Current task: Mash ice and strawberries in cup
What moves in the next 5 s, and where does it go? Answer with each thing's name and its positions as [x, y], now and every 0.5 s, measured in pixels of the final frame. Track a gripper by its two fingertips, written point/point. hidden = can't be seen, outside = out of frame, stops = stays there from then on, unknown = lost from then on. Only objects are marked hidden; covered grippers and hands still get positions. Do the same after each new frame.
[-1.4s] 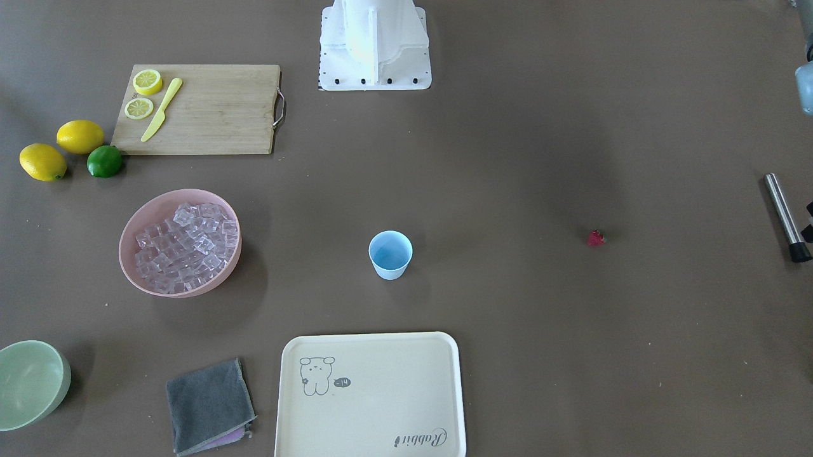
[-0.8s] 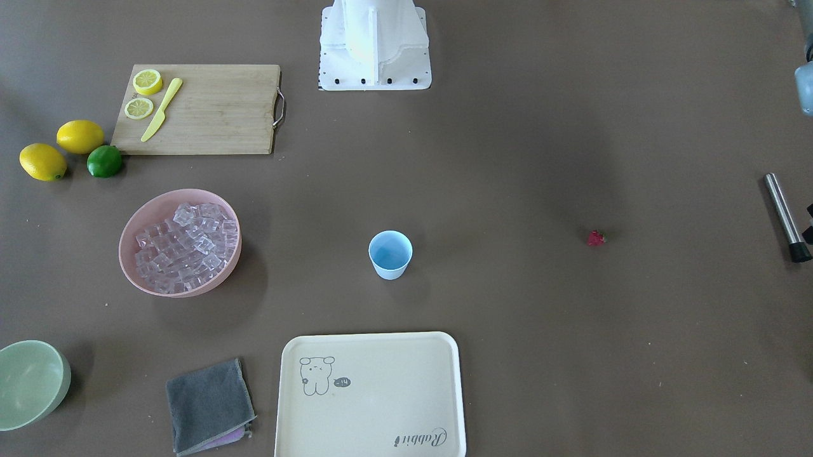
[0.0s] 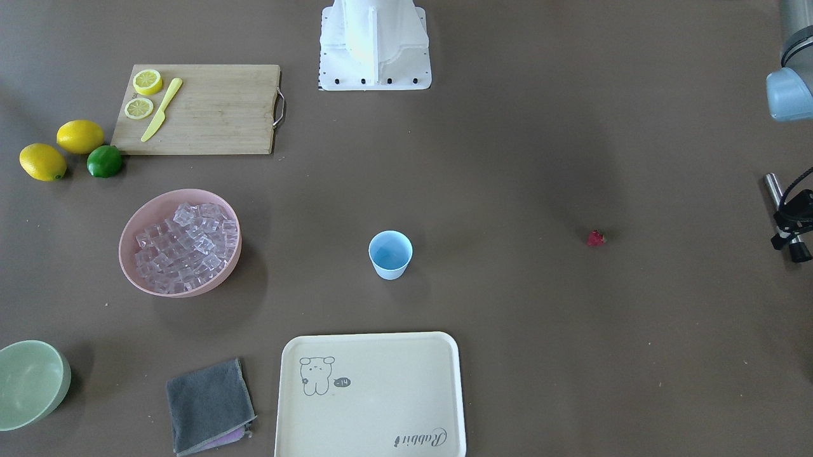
robot's right gripper: outside outside outside [132, 245]/[72, 256] [207, 230]/[155, 245] [215, 226]/[167, 248] [213, 230]/[167, 253] [218, 237]/[174, 260] [220, 242]/[178, 264] [218, 244]/[181, 263] [213, 246]/[183, 262]

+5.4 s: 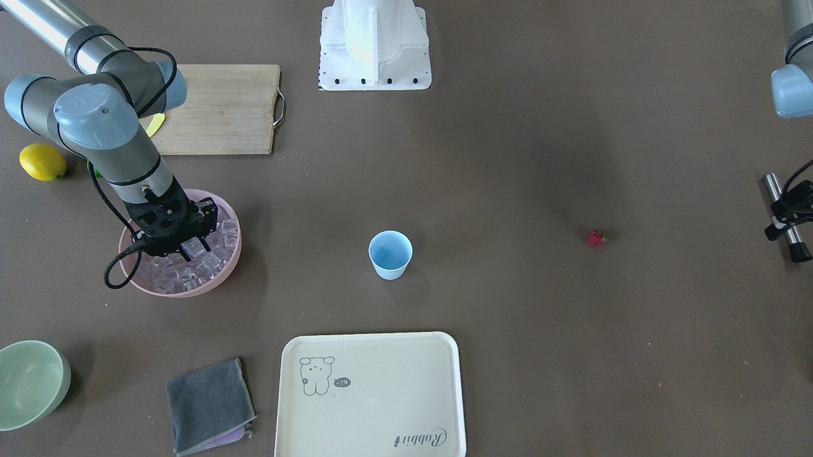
clear ice cube: [194, 248] [205, 237] [215, 226] [259, 210] [317, 201] [340, 214] [363, 227] [380, 237] [383, 239] [387, 241] [388, 254]
robot's left gripper: outside/[770, 237] outside/[770, 237] outside/[770, 237] outside/[762, 240] [804, 251]/[752, 242] [798, 250]/[746, 242] stops
robot's right gripper: [208, 250]/[189, 260] [206, 250]/[193, 257] [206, 234]/[191, 241] [273, 211]/[257, 216] [343, 206]/[328, 209] [379, 220]/[364, 222] [386, 238]/[372, 240] [390, 247]/[376, 249] [394, 248]/[380, 250] [395, 249]/[381, 251] [412, 243]/[375, 249]

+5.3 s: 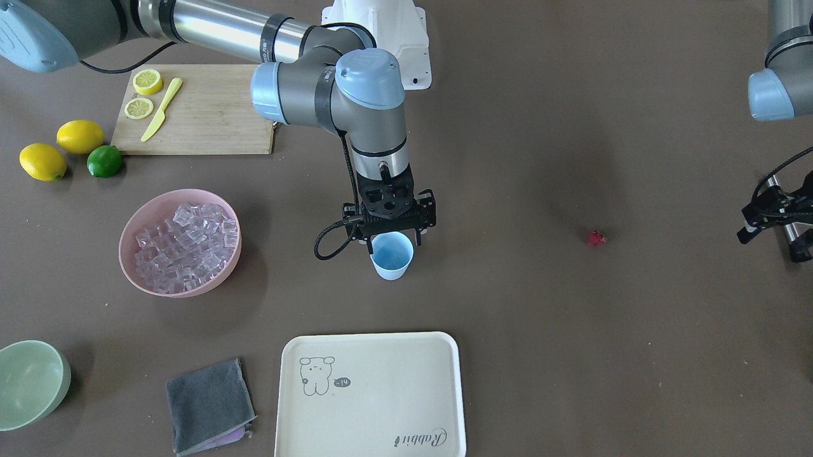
robot's left gripper: [793, 248]/[742, 240] [793, 249]/[742, 241] [786, 250]/[735, 241] [773, 253]/[723, 243] stops
robot's right gripper: [417, 246]/[374, 253] [372, 262]/[327, 270] [269, 250]/[224, 259] [236, 228]/[192, 242] [218, 213]/[176, 223] [217, 211]/[177, 218] [207, 214]/[166, 220] [203, 214]/[162, 220] [204, 215]/[168, 220] stops

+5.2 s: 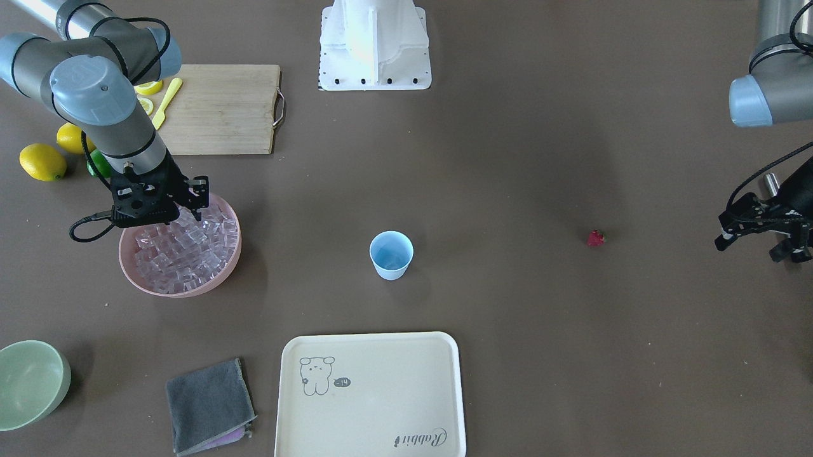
clear ice cube: [184, 216] [183, 217] [189, 215] [208, 210] [227, 205] [241, 202] hidden hidden [391, 237] [389, 240] [385, 245]
robot's right gripper: [199, 218]/[171, 222] [196, 220]/[175, 223] [194, 219]/[179, 222] [194, 218]/[180, 220] [213, 209]/[198, 210] [294, 204]/[279, 204] [370, 235]/[355, 235] [387, 248]/[374, 248] [397, 239]/[384, 239] [396, 241]/[383, 241] [392, 246]/[378, 246]

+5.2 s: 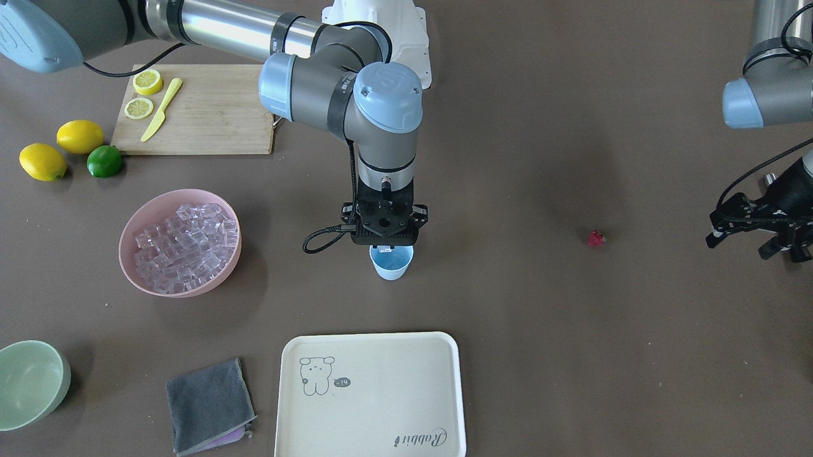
clear ice cube: [384, 246] [387, 251] [390, 256] stops
robot's left gripper: [760, 255]/[710, 244] [759, 256]/[709, 245] [758, 257]/[708, 246] [753, 259]/[704, 248] [750, 261]/[700, 249] [748, 266]/[697, 254] [734, 273]/[682, 260] stops
robot's right gripper: [392, 247]/[377, 247] [398, 247]/[372, 246] [381, 257]/[347, 257] [267, 258]/[229, 256] [191, 246]/[150, 235] [171, 251]/[128, 230] [185, 247]/[143, 222] [195, 246]/[157, 219] [203, 239]/[167, 214] [192, 243]/[155, 219] [199, 251]/[161, 228]

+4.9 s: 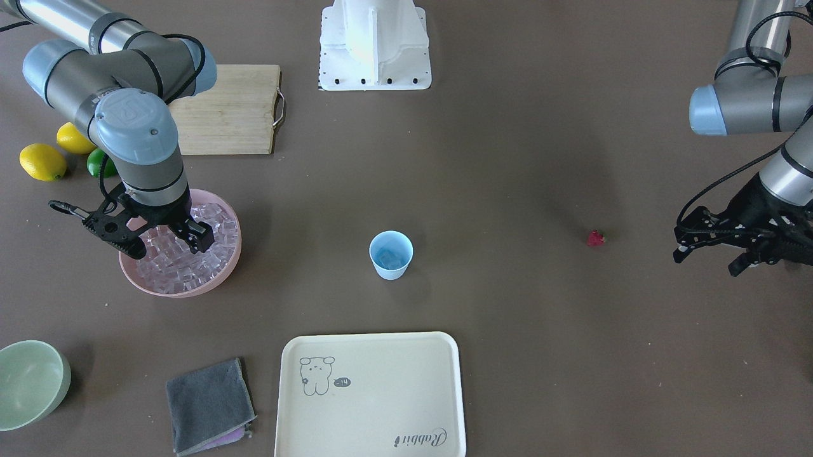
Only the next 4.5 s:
robot's right gripper: [196, 249]/[158, 226] [204, 252]/[167, 229] [211, 248]/[175, 226] [209, 247]/[177, 227] [211, 245]/[179, 226] [211, 243]/[184, 227] [208, 242]/[187, 229] stops

